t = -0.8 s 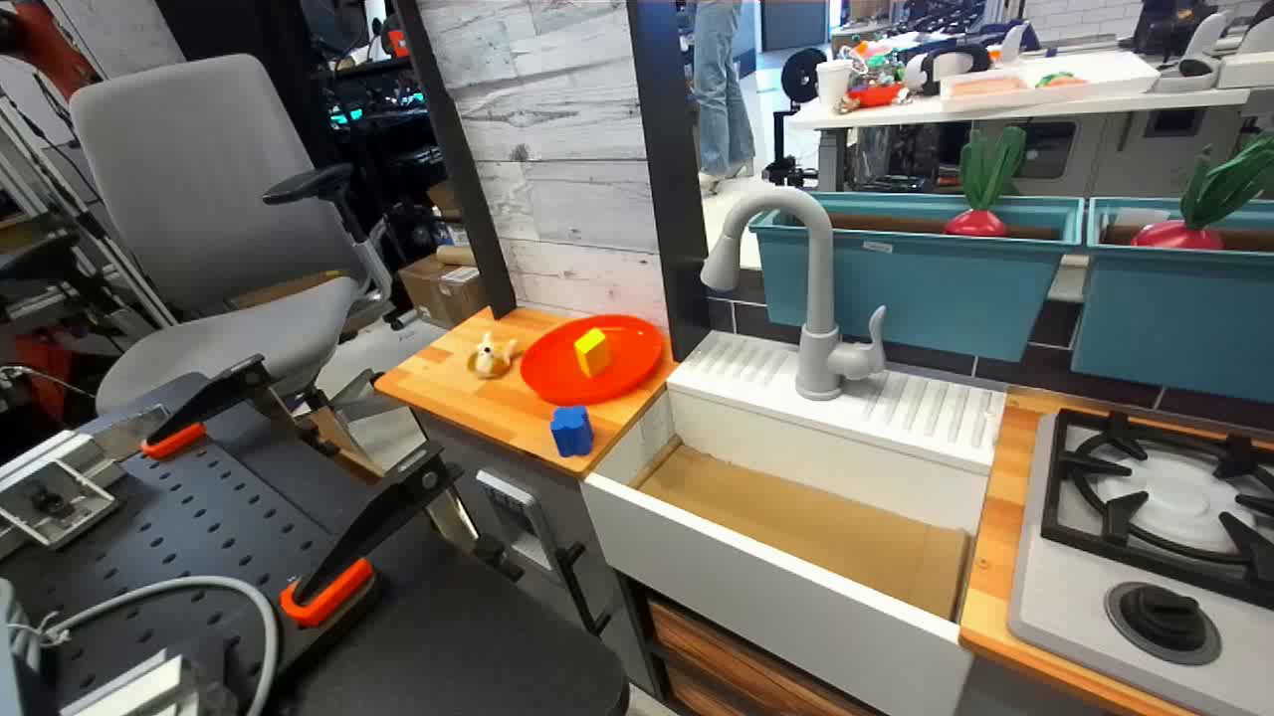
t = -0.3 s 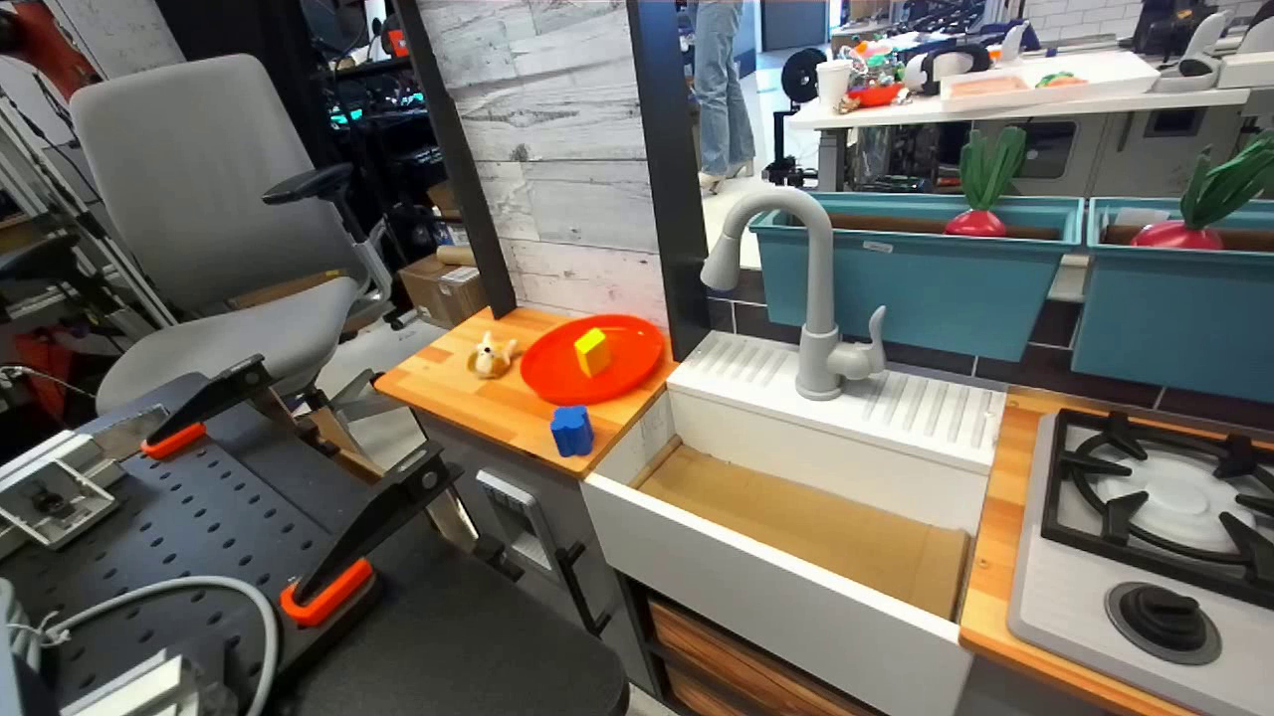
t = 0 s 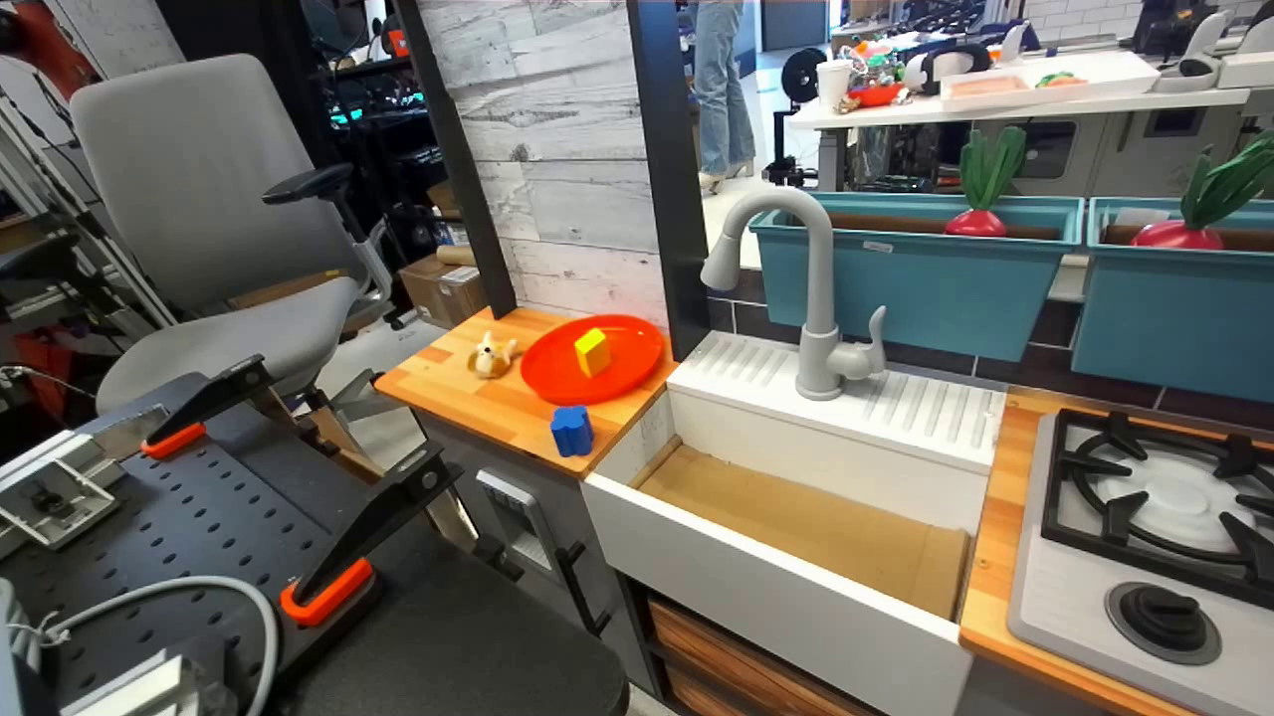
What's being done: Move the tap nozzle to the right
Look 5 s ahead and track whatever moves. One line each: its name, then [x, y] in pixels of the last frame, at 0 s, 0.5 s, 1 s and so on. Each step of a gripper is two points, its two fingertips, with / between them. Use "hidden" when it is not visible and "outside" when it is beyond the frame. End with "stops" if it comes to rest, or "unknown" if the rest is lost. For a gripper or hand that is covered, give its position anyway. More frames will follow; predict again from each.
gripper: outside outside outside [557, 65]/[532, 32] [575, 76]/[550, 42] [635, 118]/[625, 72] [731, 213]/[728, 160] [759, 250]/[755, 203] [758, 241]/[756, 225] [757, 246]/[751, 234] [775, 259]/[762, 250]

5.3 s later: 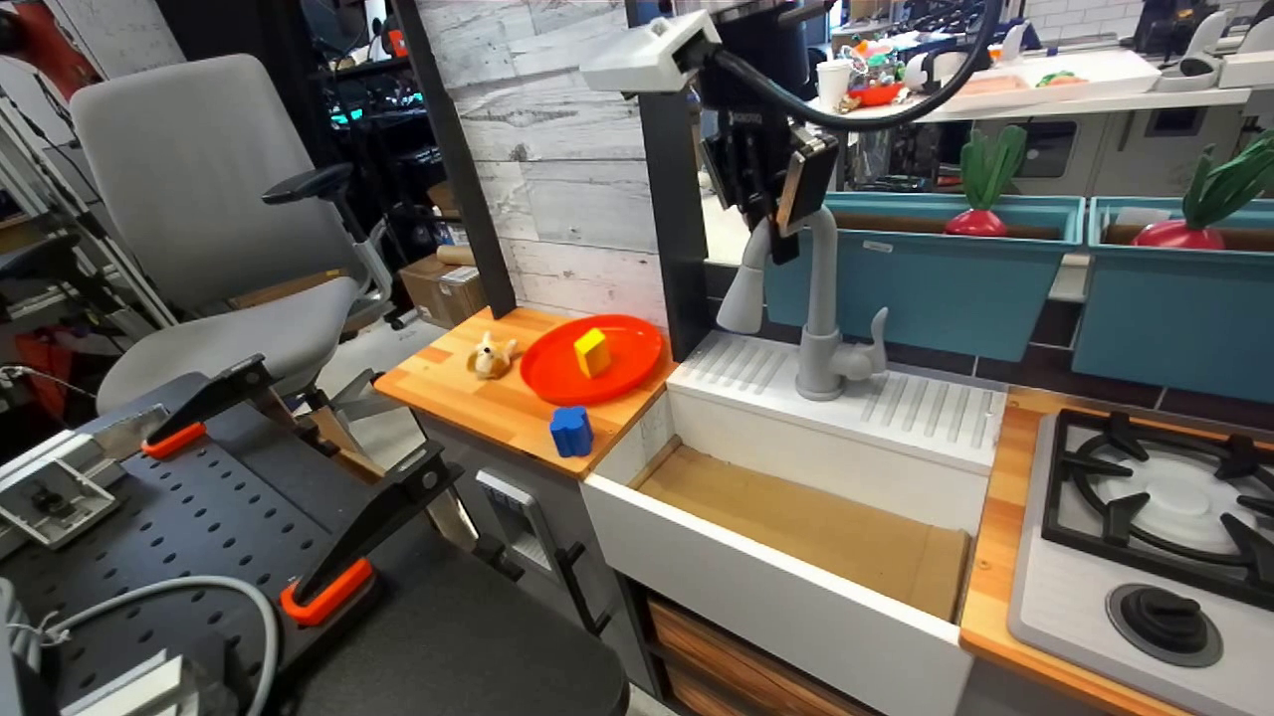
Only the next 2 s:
gripper: [787, 261]/[771, 255] [810, 257]/[781, 255] [856, 249]/[777, 250] [837, 223]/[752, 226] [725, 169]/[654, 175]

